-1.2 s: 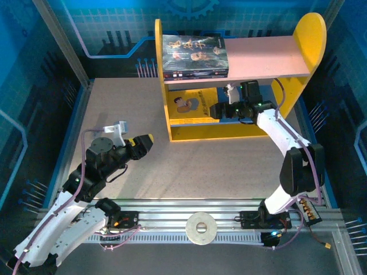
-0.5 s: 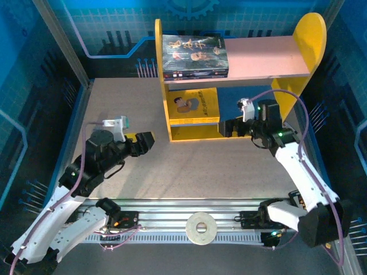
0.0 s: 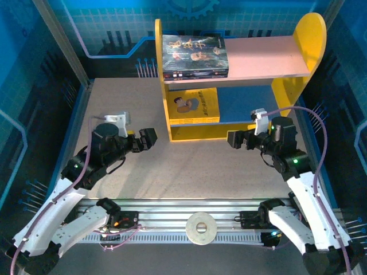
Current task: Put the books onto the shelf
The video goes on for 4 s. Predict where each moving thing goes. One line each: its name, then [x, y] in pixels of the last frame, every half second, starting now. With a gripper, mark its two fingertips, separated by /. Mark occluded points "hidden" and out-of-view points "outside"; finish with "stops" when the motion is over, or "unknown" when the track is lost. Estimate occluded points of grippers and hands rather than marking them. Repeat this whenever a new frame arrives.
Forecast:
robot's left gripper: [134, 132]/[154, 130] [122, 134]/[143, 129] [112, 140]/[134, 138] [107, 137]/[128, 135] [119, 133]/[138, 133] [119, 126]/[139, 126] stops
robot's right gripper: [229, 132]/[248, 127] [241, 134]/[262, 133] [242, 136]/[263, 135] [240, 137]/[261, 134] [239, 137]/[260, 134] [237, 132]/[256, 129] [236, 132]/[254, 129] stops

